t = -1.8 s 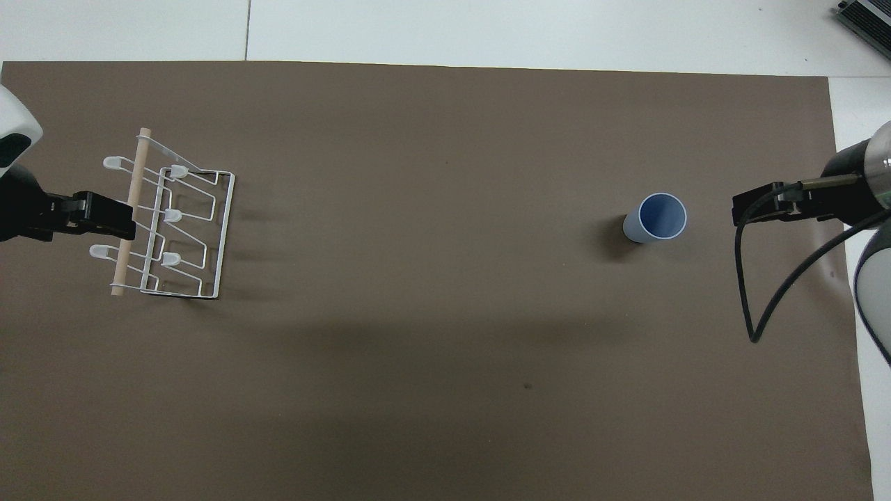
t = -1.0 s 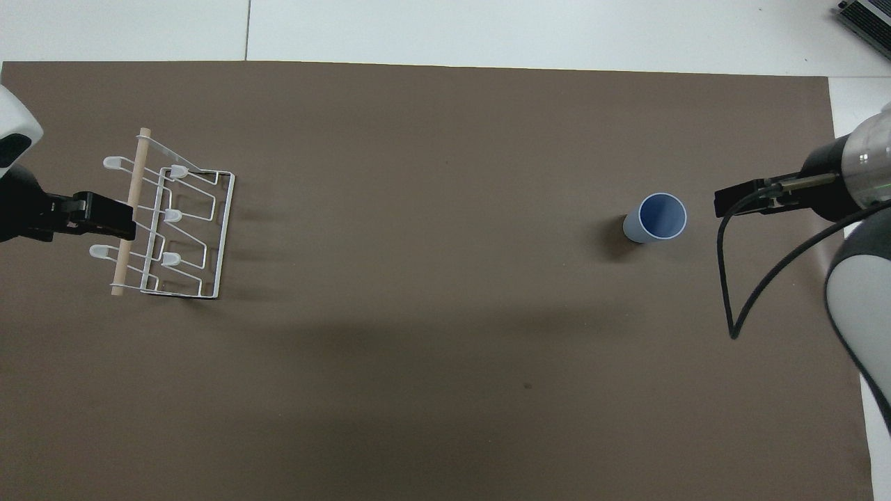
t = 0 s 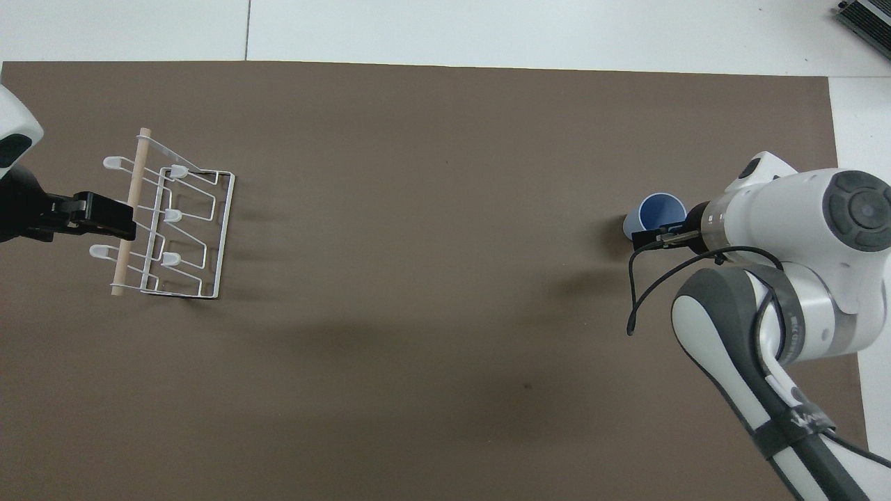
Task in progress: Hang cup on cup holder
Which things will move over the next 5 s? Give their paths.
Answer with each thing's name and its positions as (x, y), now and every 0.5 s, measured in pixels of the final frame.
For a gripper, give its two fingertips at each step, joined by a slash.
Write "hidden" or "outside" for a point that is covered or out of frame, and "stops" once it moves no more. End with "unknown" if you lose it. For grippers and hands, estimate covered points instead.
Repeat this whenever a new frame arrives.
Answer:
blue cup: (656, 218) (656, 218) (653, 222) (651, 230) (647, 228) (588, 219) (497, 221) (399, 233) (308, 276) (301, 281) (298, 278)
robot's left gripper: (128, 230)/(50, 232) (128, 230)/(50, 232) (125, 230)/(48, 233) (124, 230)/(47, 233) (122, 230)/(45, 233) (122, 230)/(45, 233) (161, 235)/(94, 242) (201, 234)/(145, 263) (230, 207)/(192, 270) (231, 193)/(212, 272) (270, 218)/(259, 297)
robot's right gripper: (693, 229)/(639, 239) (646, 224)/(597, 232) (637, 233)/(602, 238) (636, 235)/(632, 235) (629, 228)/(626, 228) (575, 215)/(573, 215) (486, 216)/(484, 216) (386, 221)/(383, 219) (293, 259)/(290, 257) (284, 266)/(281, 264) (284, 259)/(281, 257)

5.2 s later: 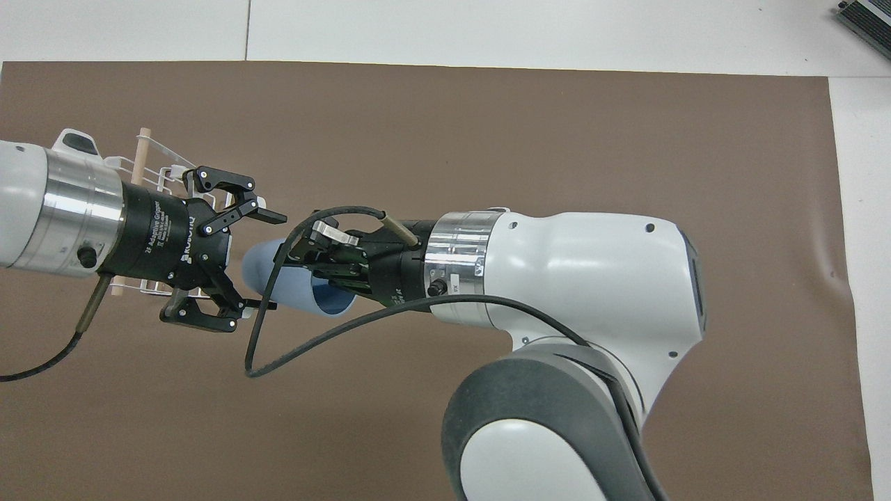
blue cup: (298, 277) (299, 276) (298, 275) (289, 268) (265, 259) (223, 244) (191, 238) (172, 237) (119, 202) (110, 171) (103, 155)
robot's left gripper: (279, 221)/(270, 300) (304, 239)/(293, 301) (300, 237)/(288, 299) (288, 231)/(275, 292) (269, 218)/(241, 268) (233, 200)/(200, 243) (198, 195)/(168, 240) (180, 196)/(150, 241) (105, 163)/(81, 212) (114, 139)/(90, 184) (113, 120)/(89, 167)
robot's right gripper: (285, 259)/(282, 256) (284, 257)/(280, 255) (290, 258)/(280, 251) (326, 250)/(292, 228) (384, 203)/(353, 176) (478, 176)/(446, 165) (555, 222)/(520, 228) (631, 214)/(597, 216) (689, 212)/(654, 217) (727, 220)/(688, 225) (766, 247)/(720, 253)

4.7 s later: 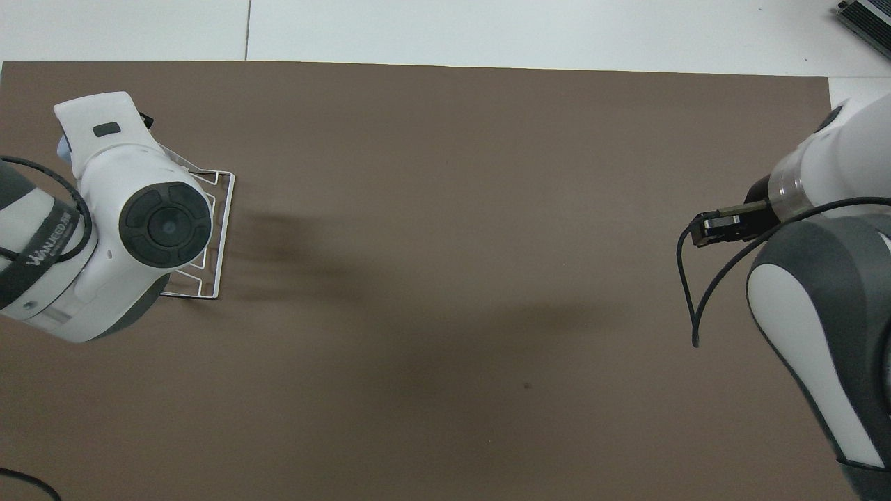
blue cup: (93, 156) (113, 155) (133, 156) (160, 168) (195, 180) hidden hidden hidden (202, 185) stops
robot's left gripper: (109, 127)/(85, 173) (106, 118)/(84, 166) (148, 133)/(128, 178) (157, 140)/(136, 183) (165, 134)/(138, 188) (167, 129)/(134, 182) (163, 149)/(112, 197) (154, 187)/(81, 222) (140, 227)/(54, 242) (118, 228)/(31, 234) (105, 244)/(24, 247)
robot's right gripper: (743, 233)/(700, 239) (791, 253)/(745, 258) (797, 255)/(746, 261) (811, 253)/(740, 261) (808, 255)/(736, 259) stops

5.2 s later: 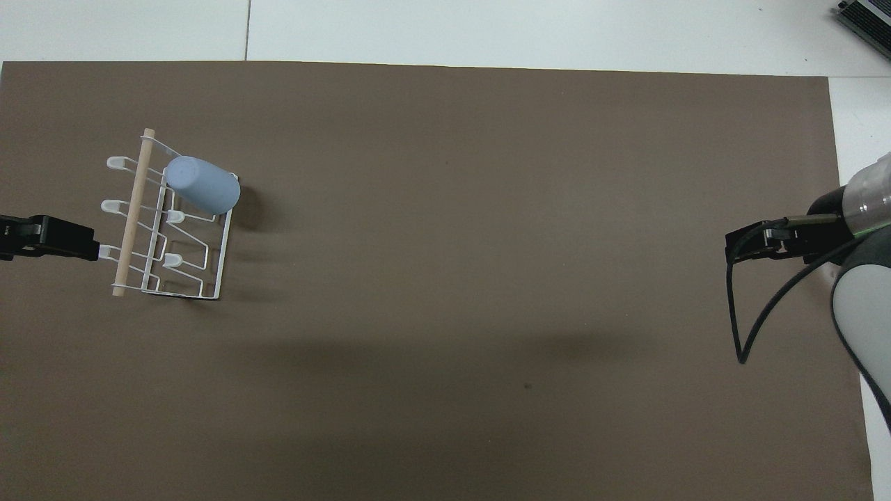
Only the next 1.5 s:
robot's left gripper: (90, 249)/(10, 250) (91, 231)/(11, 230) (95, 230)/(16, 233) unknown
robot's right gripper: (805, 255)/(732, 256) (810, 255)/(737, 255) (828, 257)/(755, 254) unknown

